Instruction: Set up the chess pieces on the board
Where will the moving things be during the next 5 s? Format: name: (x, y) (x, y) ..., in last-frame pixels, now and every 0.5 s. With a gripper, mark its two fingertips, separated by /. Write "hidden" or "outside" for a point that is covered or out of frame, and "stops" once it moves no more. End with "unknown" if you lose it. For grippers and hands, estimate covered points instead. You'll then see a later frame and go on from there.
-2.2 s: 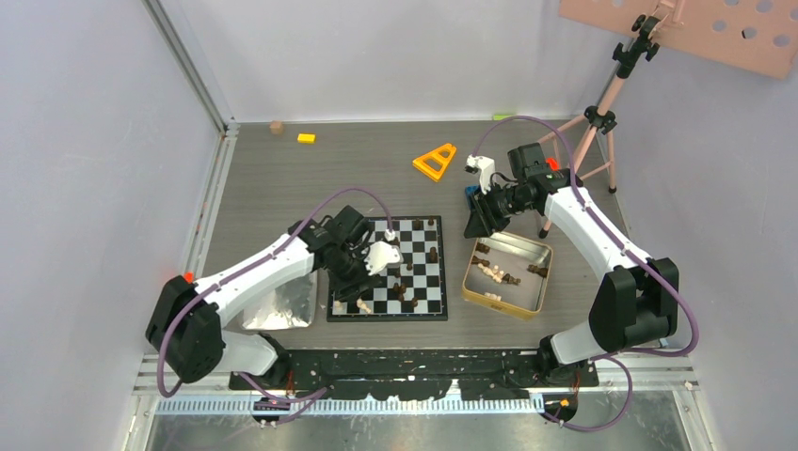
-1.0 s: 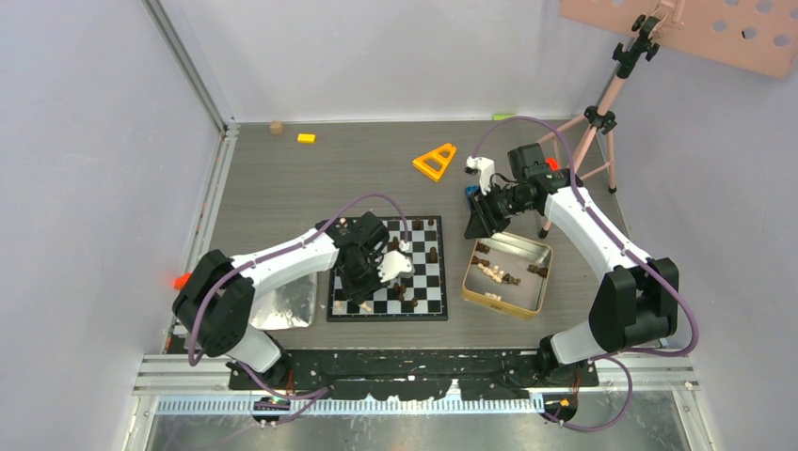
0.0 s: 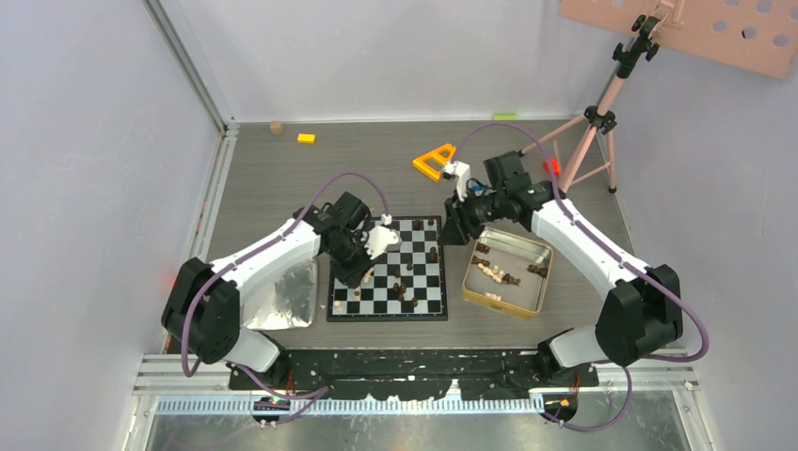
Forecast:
light wooden chess piece: (358, 290) (358, 285) (347, 298) (352, 306) hidden hidden (353, 306) stops
robot's left gripper: (356, 283)/(357, 285) (353, 280)/(355, 283) (349, 294)/(350, 297) (353, 304)/(354, 307) (354, 304)/(355, 307) (351, 297)/(353, 310) (344, 274)/(351, 294) (317, 251)/(332, 267) (272, 244)/(296, 254) stops
robot's right gripper: (439, 242)/(444, 235) (431, 245)/(436, 239) (433, 246)/(438, 239) (436, 247)/(441, 240) (438, 247)/(443, 240) (438, 248)/(443, 242) (438, 249)/(443, 242) (394, 266)/(398, 252) (361, 295)/(364, 282) stops

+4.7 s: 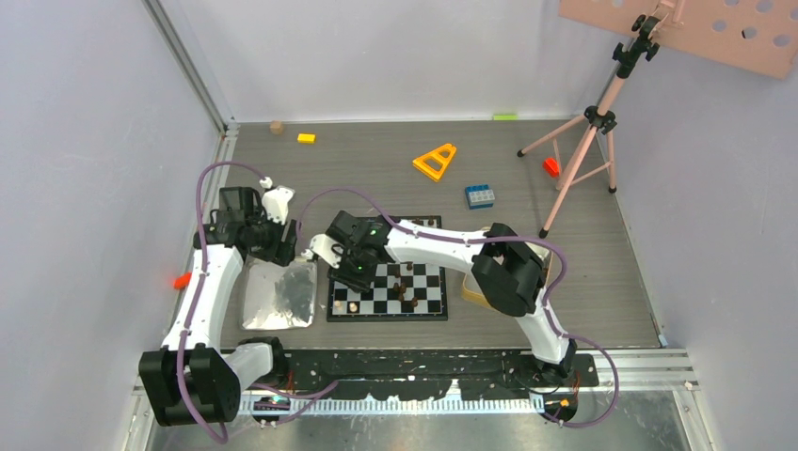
robot's left gripper: (269, 247)/(293, 256) (269, 247)/(294, 256) (272, 247)/(296, 256) (287, 235)/(309, 244) (321, 211)/(334, 221) (353, 222)/(357, 225) (360, 222)/(362, 221) (363, 222)/(364, 221) stops
robot's right gripper: (357, 291)/(359, 281) (358, 293)/(360, 284) (359, 291)/(360, 286) (357, 258)/(359, 253) (366, 237)/(368, 231) stops

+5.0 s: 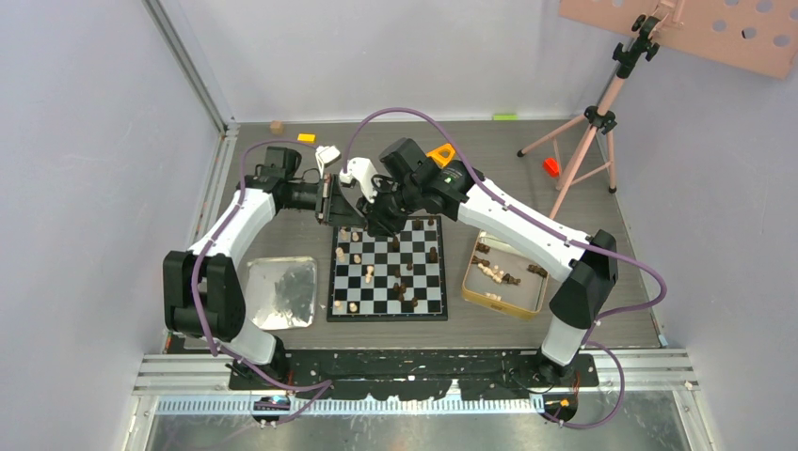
light wooden pawn: hidden (362, 239) (349, 258) hidden hidden hidden hidden hidden hidden (354, 294) (354, 294)
robot's left gripper: (367, 225)/(367, 224) (360, 232)/(361, 232) (345, 257)/(346, 259) (352, 261)/(353, 264) (357, 275)/(358, 278) (354, 287)/(355, 290) (355, 289)/(356, 292) (354, 290)/(355, 293) (352, 285)/(357, 297) (357, 270)/(363, 287) (367, 267)/(373, 279)
robot's right gripper: (370, 233)/(372, 227) (380, 238)/(388, 219) (440, 236)/(452, 220) (458, 239)/(470, 225) stops

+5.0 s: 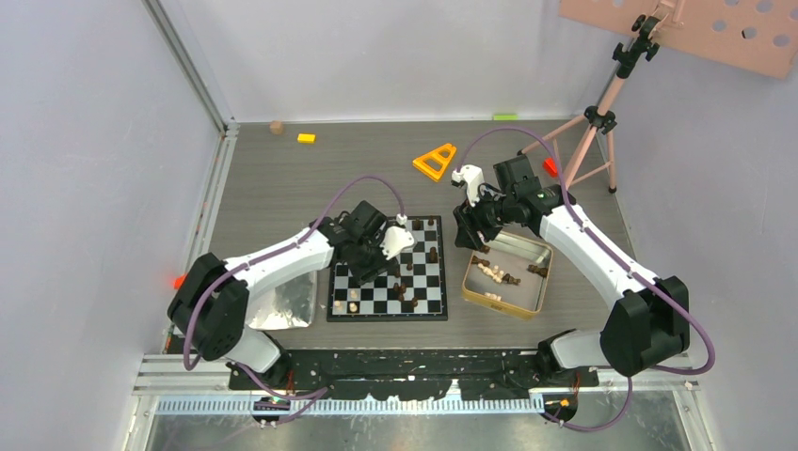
robot's left gripper: (367, 266)/(373, 279) (366, 266)/(373, 280) (367, 272)/(372, 283) (368, 275)/(370, 280) (371, 260)/(373, 265) (376, 247)/(378, 252) (376, 247)/(378, 252) (377, 247)/(379, 252) (377, 247)/(380, 252) (372, 233)/(383, 258) (364, 193)/(383, 212)
robot's right gripper: (457, 243)/(469, 230) (457, 244)/(469, 230) (457, 244)/(469, 230) (457, 244)/(468, 231) (436, 233)/(446, 225) (406, 230)/(414, 228) (389, 239)/(395, 239) (383, 241)/(387, 241) (381, 246)/(383, 246) (387, 238)/(389, 238) (415, 197)/(417, 197)

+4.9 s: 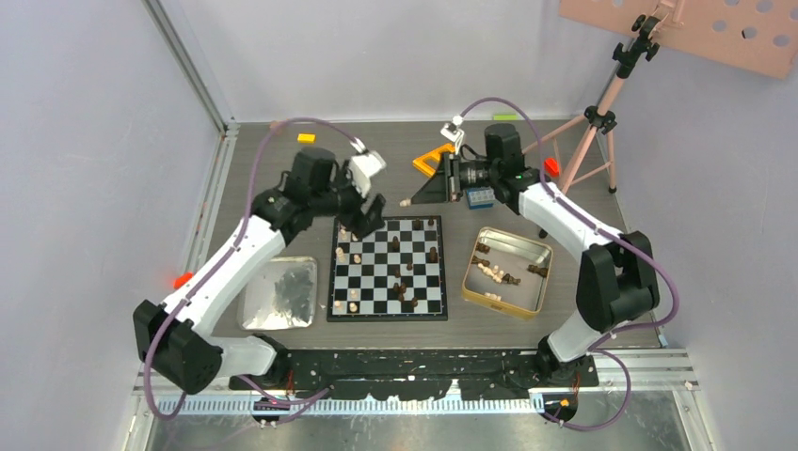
tall light wooden chess piece: (405, 202) (408, 186) (409, 171) (408, 168) (407, 168) (407, 172) (395, 190) (360, 215) (344, 232) (343, 242) (345, 246)
robot's left gripper: (367, 201)/(385, 223) (389, 185)/(398, 185) (402, 177)/(404, 172) (404, 171)/(404, 167) (405, 171)/(405, 169) (406, 173)/(406, 171) (387, 192)/(388, 192) (342, 217)/(345, 219) (335, 232)/(338, 234) (338, 237)/(341, 239) (343, 239)/(346, 242)
robot's right gripper: (412, 201)/(414, 200) (419, 186)/(420, 185) (416, 170)/(417, 169) (413, 168)/(414, 168) (412, 168)/(412, 168) (411, 170)/(411, 171) (430, 175)/(435, 174) (449, 187)/(456, 182) (449, 196)/(457, 191) stops

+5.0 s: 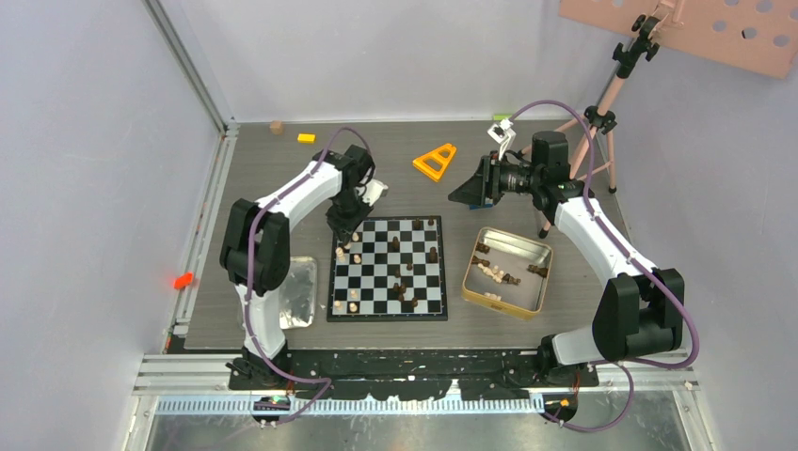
robot's left gripper: (343, 240)/(346, 242) (341, 244)/(344, 246) (339, 243)/(342, 245) (339, 242)/(343, 246) (333, 228)/(347, 239) (331, 210)/(349, 224) (331, 212)/(349, 226) (330, 213)/(348, 228) (330, 214)/(348, 229) (316, 212)/(336, 225) (253, 218)/(279, 220)
robot's right gripper: (450, 196)/(458, 191) (450, 196)/(458, 191) (450, 197)/(458, 192) (451, 198)/(458, 193) (464, 212)/(475, 205) (501, 266)/(516, 256) (496, 274)/(507, 265) (496, 272)/(500, 268) (496, 262)/(498, 260) (463, 246)/(465, 242) (381, 261)/(382, 257)

